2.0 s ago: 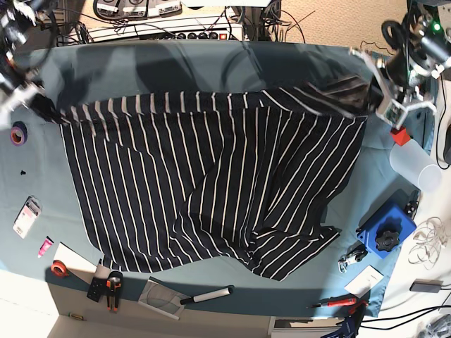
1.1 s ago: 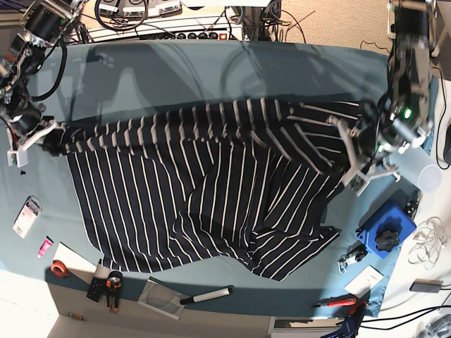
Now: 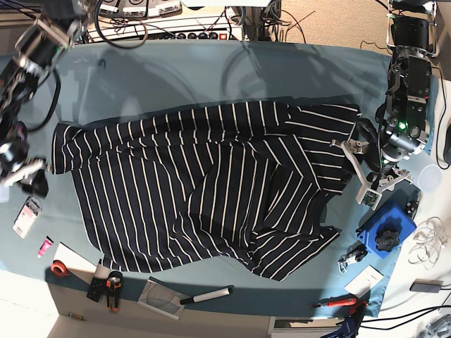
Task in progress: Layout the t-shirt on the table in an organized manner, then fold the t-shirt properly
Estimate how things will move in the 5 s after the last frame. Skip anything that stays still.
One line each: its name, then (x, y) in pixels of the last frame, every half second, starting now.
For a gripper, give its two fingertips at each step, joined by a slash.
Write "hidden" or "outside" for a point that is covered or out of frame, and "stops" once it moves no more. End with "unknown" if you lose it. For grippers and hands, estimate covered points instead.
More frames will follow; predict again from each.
black striped t-shirt: (207, 184) (207, 184) (207, 184) (207, 184) (207, 184) (207, 184) (207, 184) (210, 169) (213, 153) (213, 147) (213, 142)
robot's left gripper: (364, 193)/(346, 186) (392, 165)/(373, 159) (426, 137)/(408, 133) (426, 137)/(408, 132) (377, 118)/(363, 116) (363, 118)/(353, 119) (353, 125)/(347, 128) (356, 117)/(355, 117) (367, 91)/(366, 91) (389, 75)/(388, 75) (392, 70)/(385, 70)
robot's right gripper: (50, 190)/(40, 188) (25, 186)/(17, 183) (62, 119)/(55, 116) (75, 143)/(71, 138) (77, 143)/(73, 137) (78, 142)/(74, 137) (78, 140)/(75, 137) (75, 131)/(74, 131) (71, 68)/(70, 68) (71, 59)/(70, 59) (74, 57)/(66, 56)

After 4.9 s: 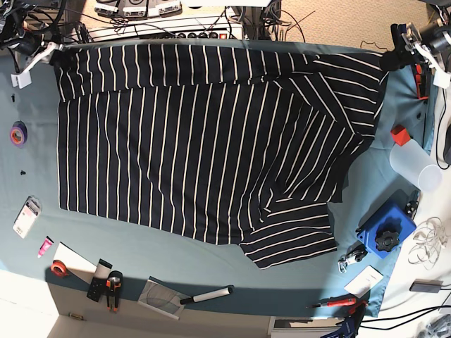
robot's left gripper: (392, 71)/(387, 72) (400, 91)/(390, 88) (357, 175)/(343, 168) (346, 230)/(331, 227) (331, 227)/(317, 225) (314, 224)/(314, 223) (320, 247)/(320, 247) (328, 249)/(328, 249) (328, 249)/(328, 249) (326, 253)/(326, 253) (326, 253)/(326, 253)
robot's right gripper: (73, 58)/(66, 57) (65, 77)/(58, 77) (49, 112)/(40, 111) (48, 117)/(39, 115) (48, 116)/(39, 115) (47, 119)/(39, 118) (52, 154)/(44, 152) (50, 191)/(42, 187) (57, 187)/(42, 181) (72, 182)/(58, 176) (83, 176)/(82, 176)

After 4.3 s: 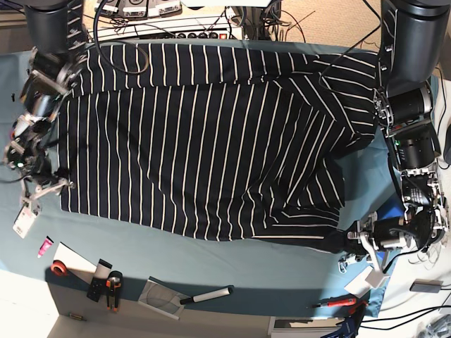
black striped t-shirt: (212, 139) (213, 139) (213, 139) (213, 140) (212, 147) (214, 147) (215, 148) (215, 149) (221, 165) (216, 174) (210, 160)
robot's left gripper: (328, 250)/(328, 249) (326, 253)/(326, 253) (326, 253)/(326, 253) (325, 256)/(324, 256) (351, 287)/(351, 287) (350, 289)/(350, 289) (378, 253)/(378, 253) (341, 297)/(341, 297) outside (324, 316)/(324, 316) (332, 263)/(331, 263)
robot's right gripper: (69, 182)/(55, 176) (85, 185)/(79, 183) (83, 162)/(82, 161) (83, 156)/(82, 156) (62, 191)/(61, 191) (63, 188)/(62, 187) (56, 167)/(55, 166) (53, 170)/(52, 170) (53, 170)/(53, 170) (54, 169)/(53, 168) (42, 167)/(41, 166)

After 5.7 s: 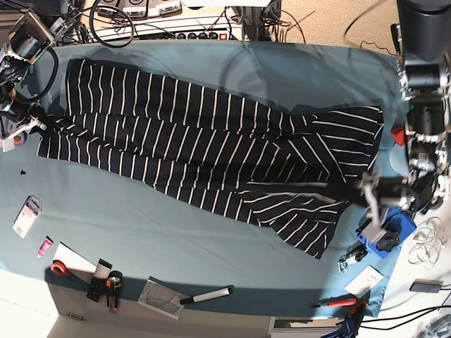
black striped t-shirt: (219, 154) (221, 152) (221, 152) (222, 151) (222, 150) (222, 149) (223, 148) stops
robot's left gripper: (326, 202)/(326, 202) (344, 186)/(343, 186) (344, 187)/(343, 186) (344, 186)/(344, 186) (357, 186)/(357, 186) (358, 186)/(357, 186) (358, 186)/(357, 186) (358, 186)/(357, 186) (362, 208)/(361, 208) (359, 183)/(359, 183) (360, 189)/(354, 187)
robot's right gripper: (56, 129)/(56, 129) (60, 132)/(59, 131) (61, 129)/(60, 129) (65, 116)/(64, 115) (62, 126)/(61, 125) (64, 115)/(64, 115) (66, 105)/(65, 105) (64, 113)/(64, 112) (62, 104)/(61, 104) (69, 92)/(69, 92) (68, 98)/(66, 95)

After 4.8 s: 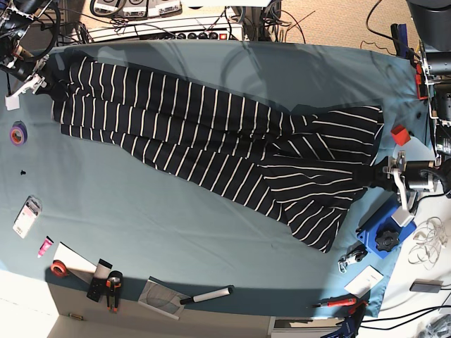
black striped t-shirt: (225, 146) (225, 146) (225, 146) (226, 147) (227, 148) (214, 149) (180, 149) (176, 149) (190, 151) (197, 153) (200, 153)
robot's left gripper: (362, 184)/(356, 181) (362, 212)/(356, 210) (353, 243)/(347, 234) (346, 220)/(339, 210) (389, 224)/(382, 216) (381, 188)/(375, 182) (352, 161)/(351, 159) (368, 168)/(367, 167) (405, 176)/(404, 175) (412, 177)/(412, 177) (412, 177)/(412, 177)
robot's right gripper: (70, 93)/(68, 91) (61, 103)/(59, 100) (38, 95)/(34, 90) (77, 94)/(72, 91) (93, 101)/(88, 98) (94, 112)/(92, 112) (21, 136)/(19, 135) (33, 151)/(30, 151) (101, 153)/(98, 154) (154, 156)/(151, 158) (177, 161)/(174, 163)

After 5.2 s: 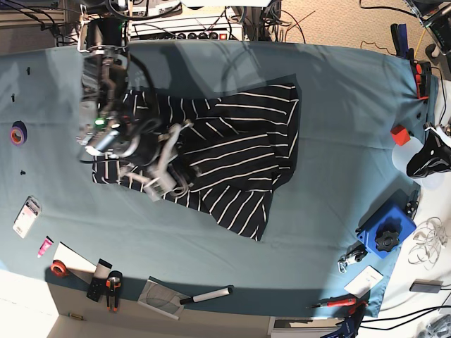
black striped t-shirt: (201, 153) (200, 152) (199, 151) (199, 151) (199, 151) (199, 151) (198, 151) (209, 152) (239, 157) (230, 157) (218, 156)
robot's left gripper: (413, 177)/(412, 177) (414, 178)/(411, 176) (407, 173)/(397, 167) (341, 181)/(324, 168) (290, 173)/(268, 168) (297, 170)/(273, 169) (268, 159)/(247, 159) (236, 150)/(233, 150) (301, 176)/(299, 176) (261, 180)/(259, 179) (222, 182)/(220, 180)
robot's right gripper: (186, 158)/(183, 160) (217, 165)/(207, 175) (152, 213)/(139, 216) (63, 179)/(52, 177) (57, 171)/(46, 169) stops

